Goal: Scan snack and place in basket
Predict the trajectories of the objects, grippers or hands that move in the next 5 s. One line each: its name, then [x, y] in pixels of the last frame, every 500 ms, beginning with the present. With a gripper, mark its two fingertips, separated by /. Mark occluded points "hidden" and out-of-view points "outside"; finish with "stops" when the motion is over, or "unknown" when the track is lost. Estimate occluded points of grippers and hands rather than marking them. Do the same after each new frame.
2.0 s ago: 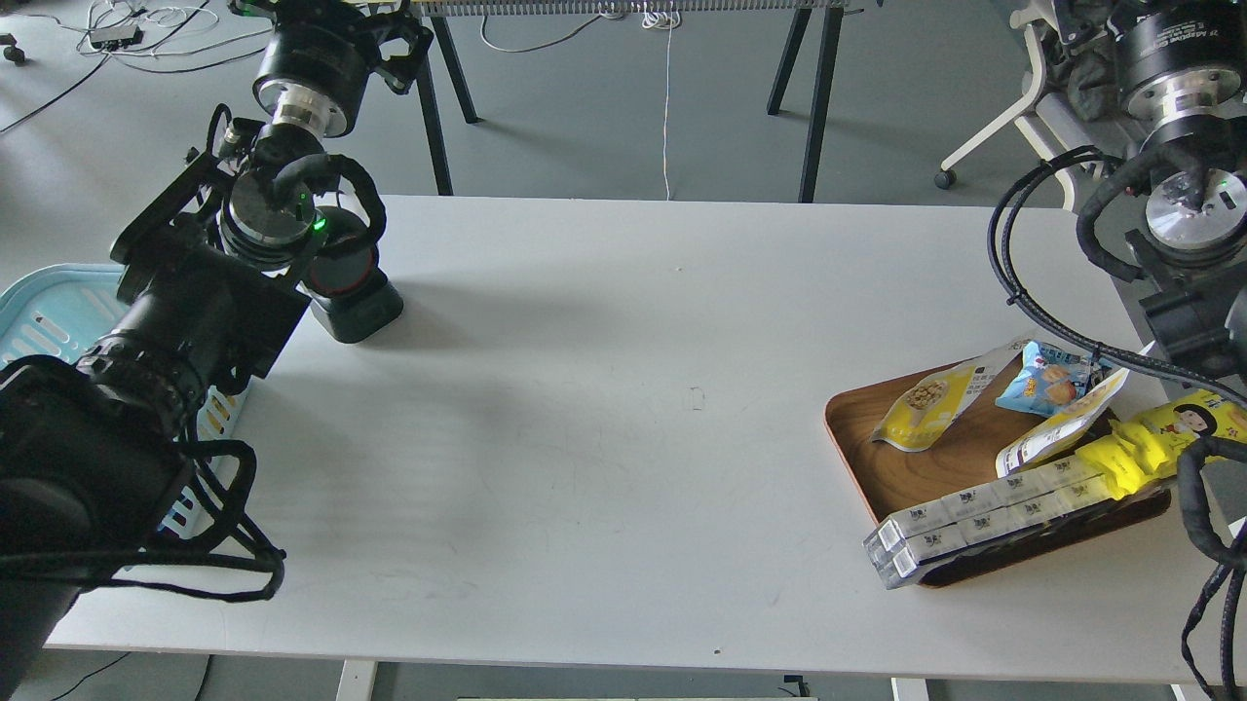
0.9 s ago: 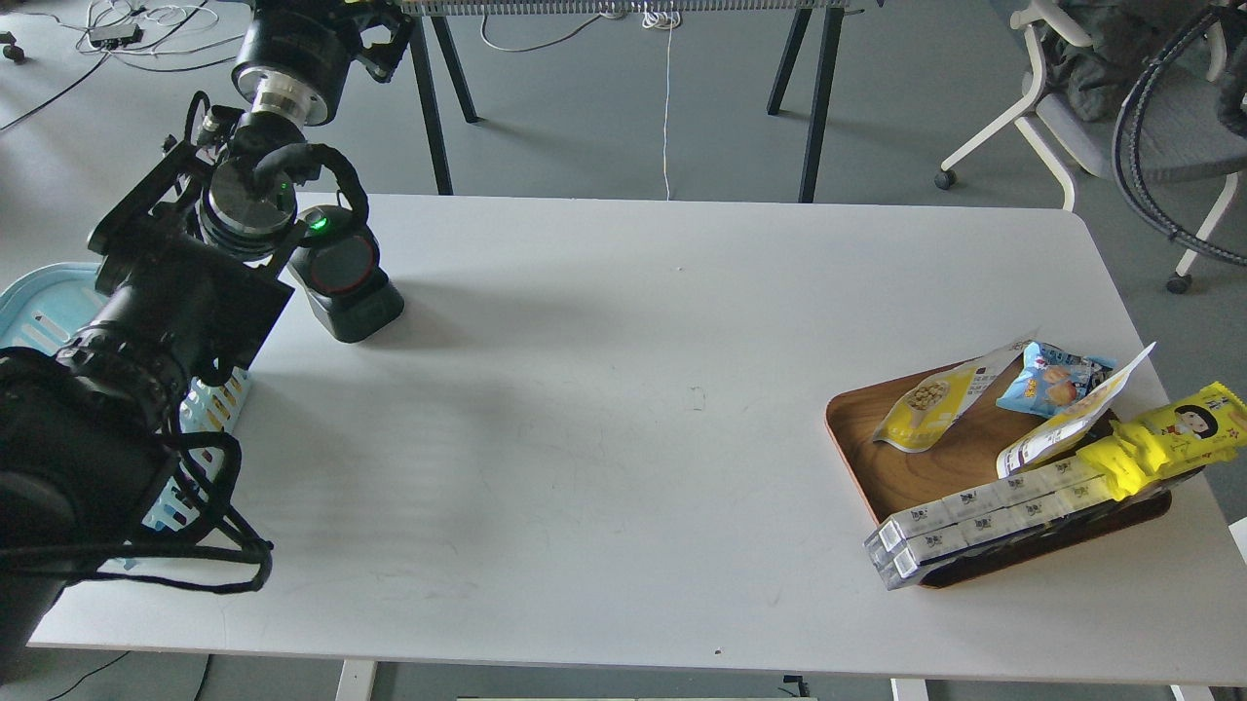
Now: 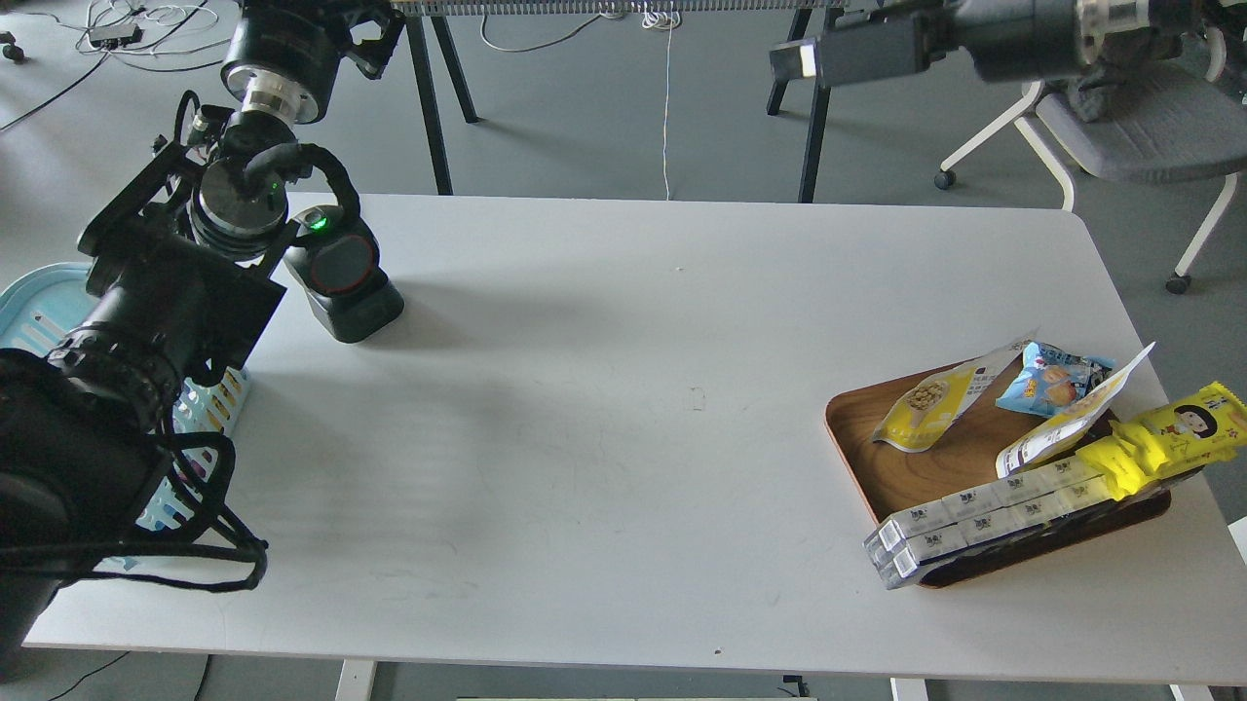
yellow and white snack pouch: [947, 397] [947, 397] [947, 397] [948, 397] [948, 397] [949, 395] [942, 397] [935, 385] [900, 322] [730, 358] [646, 408]
robot's right gripper: [774, 68]/[834, 44] [861, 311]/[890, 235] [924, 381]/[940, 309] [935, 389]/[954, 317] [960, 424]/[976, 352] [957, 397]/[970, 344] [952, 376]/[953, 372] [948, 366]/[948, 366] [909, 294]/[909, 294] [731, 342]/[731, 342] [643, 389]/[643, 389]

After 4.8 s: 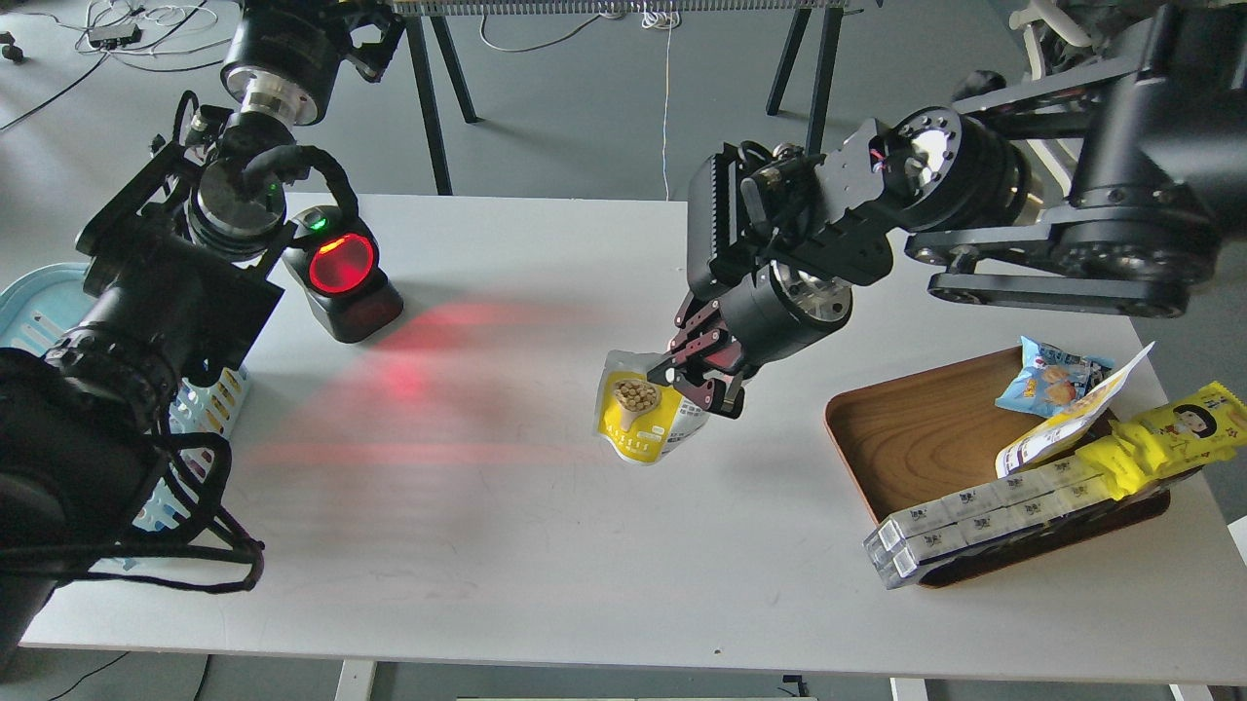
yellow and white snack pouch: [651, 405] [639, 412] [626, 419] [620, 425] stops
robot's left gripper: outside outside outside outside outside outside outside/[461, 8] [548, 29]/[493, 66] [671, 225]/[604, 160] [717, 425]/[694, 332] [659, 403]/[649, 364]
robot's right gripper: [662, 381]/[662, 381] [625, 391]/[625, 391] [619, 392]/[620, 378] [608, 357]/[621, 272] [701, 126]/[754, 58] outside outside outside outside/[1060, 11] [1170, 50]/[1066, 109] [1175, 47]/[1069, 104]

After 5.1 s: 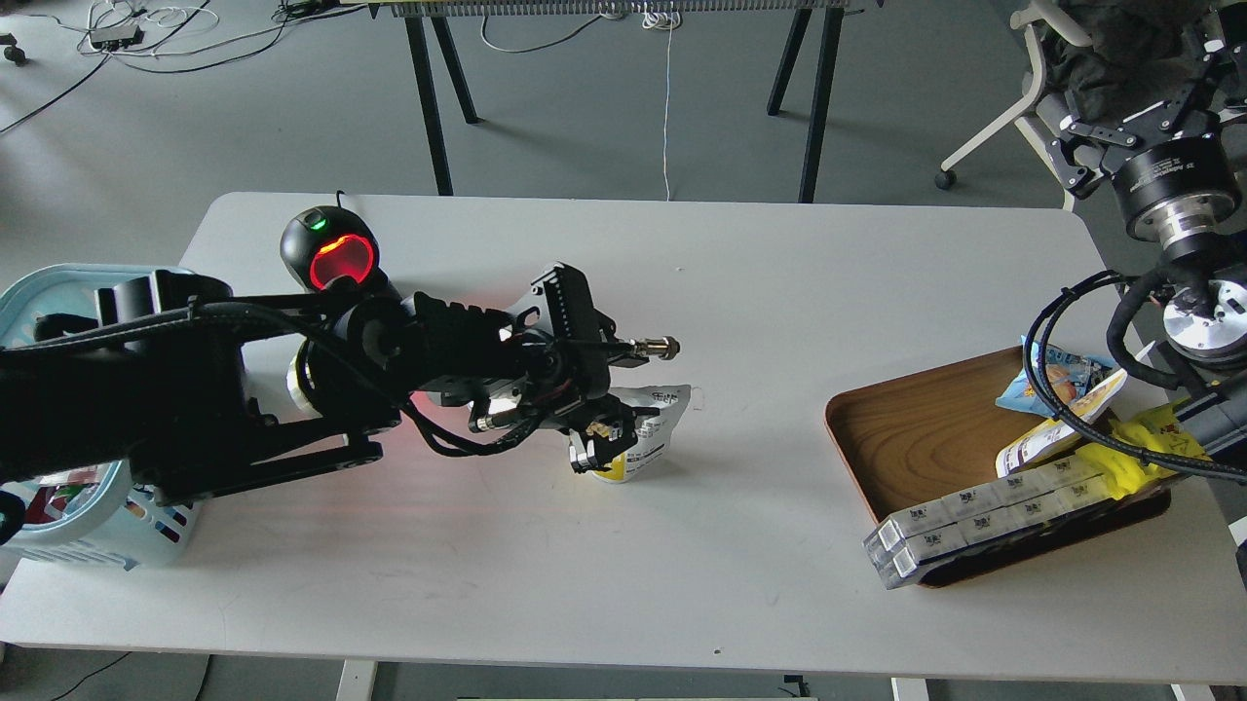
yellow and white snack pouch: [622, 428] [623, 403] [618, 289] [511, 273] [427, 264] [440, 282] [428, 276] [425, 291] [430, 268] [410, 266] [356, 270]
robot's left gripper: [639, 394]/[634, 376] [594, 377]/[594, 377] [578, 265]/[578, 265] [424, 224]/[424, 224] [387, 243]/[387, 243] [401, 264]/[401, 264] [384, 252]/[384, 252] [385, 269]/[385, 269] [384, 253]/[384, 253] [394, 238]/[394, 238] [284, 239]/[284, 239]
robot's right gripper: [1175, 47]/[1068, 104] [1180, 37]/[1071, 94] [1192, 33]/[1083, 91] [1196, 22]/[1084, 81] [1212, 17]/[1097, 76] [1206, 6]/[1091, 65] outside/[1104, 51] outside/[1105, 50] outside/[1111, 45] outside/[1103, 43] outside/[1101, 41]

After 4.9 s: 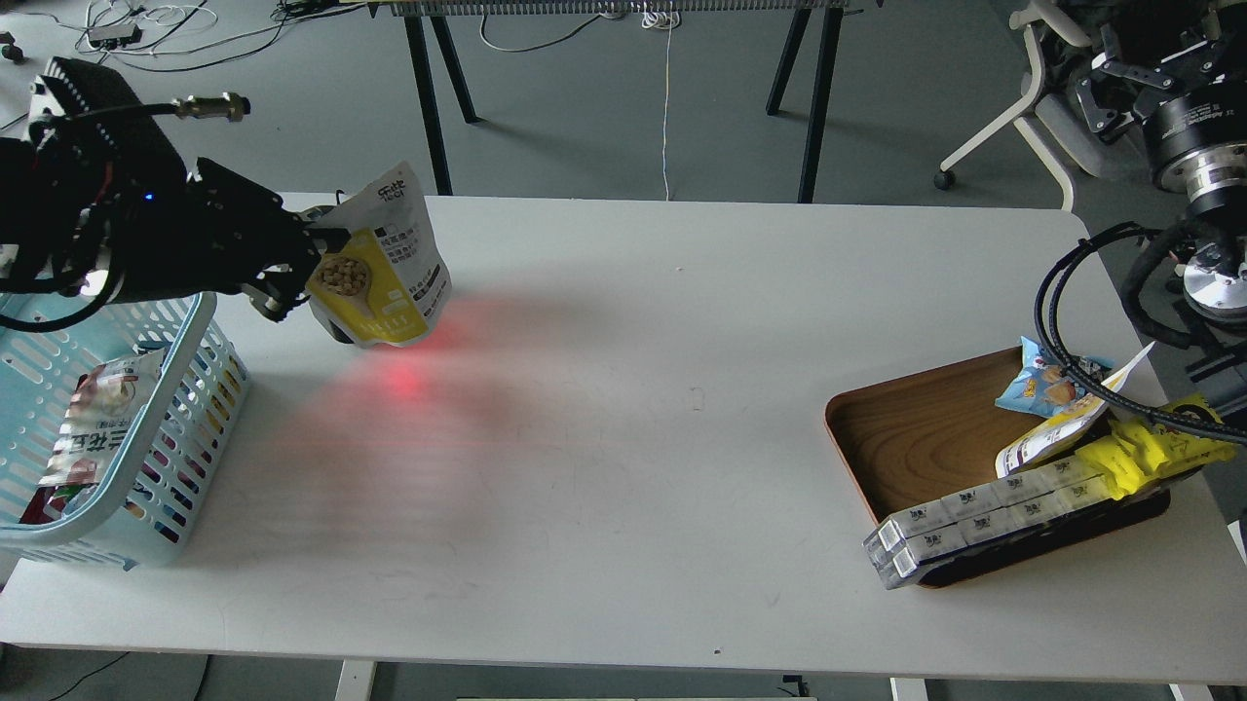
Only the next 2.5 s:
yellow and white snack pouch: [378, 259] [245, 326] [112, 394] [67, 449] [74, 442] [80, 436]
robot's left gripper: [316, 238]/[316, 238] outside outside outside outside outside
robot's right gripper: outside/[1102, 41] outside/[1052, 51] outside/[1041, 39] outside/[1049, 36] outside outside

